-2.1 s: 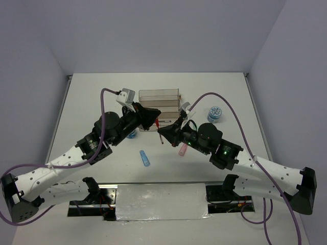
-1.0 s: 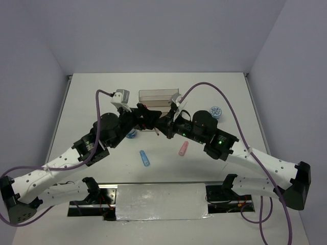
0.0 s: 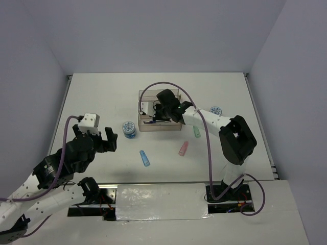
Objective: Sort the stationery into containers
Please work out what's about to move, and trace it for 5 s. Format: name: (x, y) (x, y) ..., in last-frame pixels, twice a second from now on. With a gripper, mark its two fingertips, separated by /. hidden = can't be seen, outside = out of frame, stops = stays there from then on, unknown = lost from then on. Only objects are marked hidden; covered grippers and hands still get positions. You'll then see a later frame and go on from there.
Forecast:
robot's left gripper: (97, 132)/(117, 134) (103, 133)/(122, 137) (101, 132)/(121, 135) (85, 133)/(106, 130) (86, 132)/(107, 130) (88, 132)/(108, 131) (90, 132)/(110, 131) stops
robot's right gripper: (159, 115)/(159, 115) (158, 116)/(158, 114) (157, 118)/(160, 102) (170, 113)/(188, 112) (191, 129)/(207, 129) (192, 133)/(202, 131) (197, 130)/(199, 130) (177, 103)/(180, 102) (171, 110)/(173, 107) (169, 106)/(171, 103) (168, 107)/(171, 102)

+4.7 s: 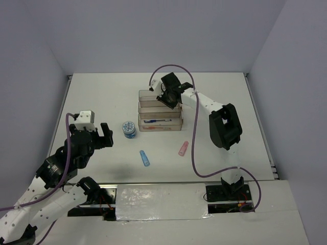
pink correction tape: (183, 149) (183, 149) (183, 149) hidden hidden hidden hidden hidden hidden hidden (162, 111)
robot's left gripper: (92, 131)/(111, 131) (92, 131)/(112, 131) (92, 131)/(112, 131) (92, 131)/(112, 130) (92, 131)/(112, 131) (92, 131)/(112, 131) (91, 131)/(111, 130) (92, 131)/(112, 131) (92, 131)/(112, 131) (87, 132)/(107, 130) (78, 135)/(98, 130)
robot's right gripper: (169, 106)/(171, 103) (167, 107)/(171, 101) (180, 109)/(198, 107) (180, 145)/(196, 147) (184, 149)/(184, 149) (162, 135)/(165, 133) (165, 102)/(166, 99) (163, 110)/(167, 97) (160, 107)/(166, 92) (138, 125)/(153, 114) (140, 162)/(152, 153)

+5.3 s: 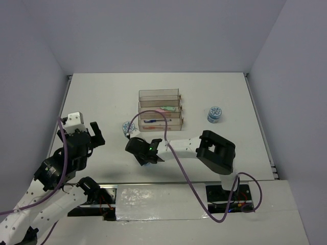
blue correction tape: (145, 158) hidden hidden hidden hidden (166, 110) stops
blue patterned jar: (215, 114) (215, 114) (215, 114) (215, 114) (215, 114) (215, 114) (215, 114) (214, 114) (194, 97) (172, 80) (153, 92)
robot's right gripper: (142, 159)/(146, 156) (145, 160)/(148, 157) (161, 108)/(162, 105) (161, 108)/(161, 105) (160, 109)/(162, 100) (196, 78)/(214, 77) (210, 102)/(225, 106) (209, 113)/(223, 116) (206, 112)/(217, 114) (167, 80)/(179, 78) (148, 94)/(158, 91)

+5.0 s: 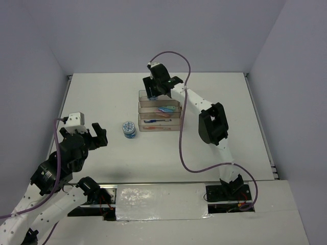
blue patterned jar: (129, 130) (129, 130) (129, 130) (129, 130) (129, 130) (129, 130) (129, 130) (129, 130) (129, 131) (146, 101) (171, 85)
robot's left gripper: (85, 132)/(105, 129) (85, 132)/(105, 129) (85, 132)/(105, 129) (85, 132)/(105, 129) (73, 136)/(93, 130) (75, 135)/(95, 130) (75, 135)/(96, 130) (76, 135)/(96, 129) stops
robot's right gripper: (149, 94)/(159, 91) (146, 93)/(156, 90) (144, 96)/(157, 92) (138, 97)/(153, 91) (114, 129)/(128, 119) (120, 130)/(133, 120) (120, 131)/(132, 122) (121, 131)/(133, 123) (123, 132)/(133, 125) (145, 85)/(157, 81) (164, 85)/(175, 82)

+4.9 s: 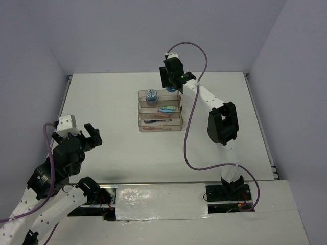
blue patterned jar: (171, 84) (171, 89) (171, 95) (171, 95) (171, 93) (172, 94) (172, 94) (172, 96) (171, 99) stops
robot's left gripper: (77, 134)/(97, 129) (78, 133)/(98, 129) (78, 133)/(98, 129) (78, 133)/(98, 129) (78, 133)/(98, 129) (78, 133)/(98, 129) (78, 133)/(98, 129) (78, 133)/(98, 129) (78, 133)/(99, 128) (69, 136)/(89, 129) (66, 137)/(85, 129)
robot's right gripper: (166, 82)/(177, 80) (163, 88)/(174, 86) (166, 98)/(177, 95) (168, 93)/(178, 91) (166, 90)/(177, 88) (166, 94)/(177, 92) (167, 96)/(178, 94) (164, 88)/(179, 86) (172, 94)/(189, 92) (214, 118)/(233, 117) (221, 130)/(240, 129)

